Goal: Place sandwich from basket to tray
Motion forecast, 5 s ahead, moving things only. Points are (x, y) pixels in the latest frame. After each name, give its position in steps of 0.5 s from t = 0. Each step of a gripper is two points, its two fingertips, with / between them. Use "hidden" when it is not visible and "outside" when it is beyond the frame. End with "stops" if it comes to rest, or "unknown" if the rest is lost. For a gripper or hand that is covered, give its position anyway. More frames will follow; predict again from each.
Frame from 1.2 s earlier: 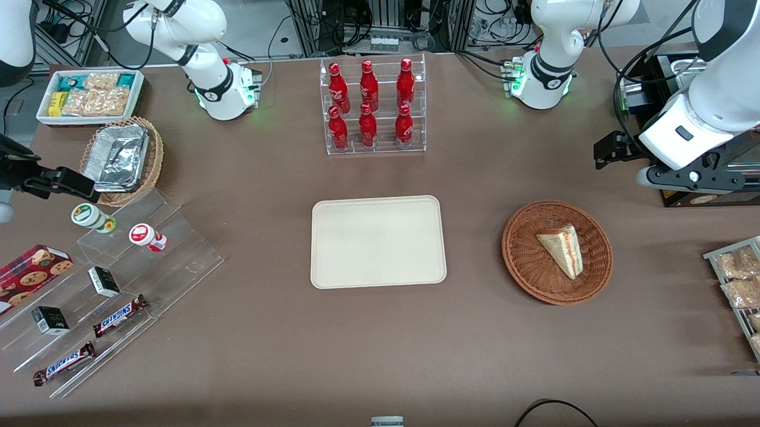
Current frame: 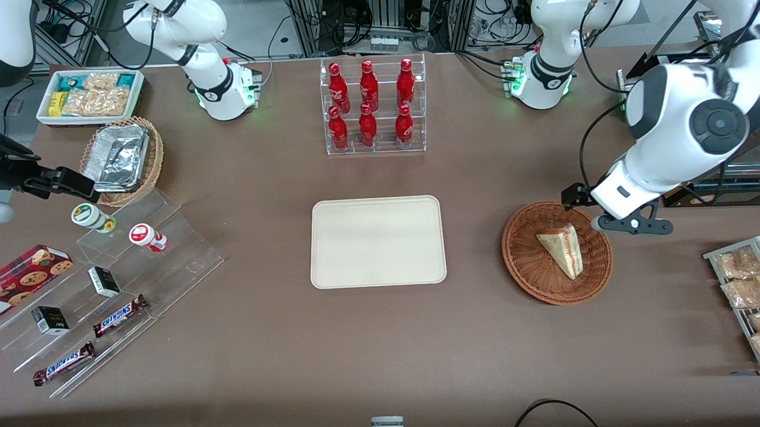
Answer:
triangular sandwich: (564, 250) (564, 250) (564, 250) (564, 250) (564, 250) (564, 250) (564, 250) (566, 251) (570, 252) (535, 252) (479, 248)
gripper: (568, 207)/(609, 210) (558, 221)/(595, 223) (556, 228)/(591, 229) (561, 239)/(591, 227) (559, 242)/(586, 226) (554, 246)/(580, 230) (551, 247)/(576, 231) (556, 244)/(567, 235) (568, 242)/(574, 237) (544, 241)/(549, 239) (472, 232)/(477, 230)

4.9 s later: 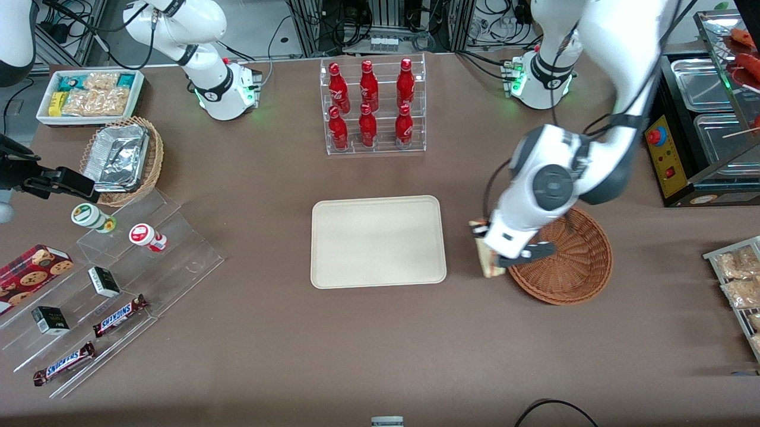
triangular sandwich: (489, 249) (433, 242) (390, 237) (387, 238) stops
gripper: (486, 234)/(492, 232) (420, 226)/(426, 225) (384, 220)/(389, 219) (378, 221)/(383, 220) (377, 225)/(382, 223) (374, 229)/(389, 225) (362, 232)/(393, 223) (367, 226)/(402, 219) (412, 229)/(451, 228) (485, 218)/(527, 223) (538, 201)/(583, 207)

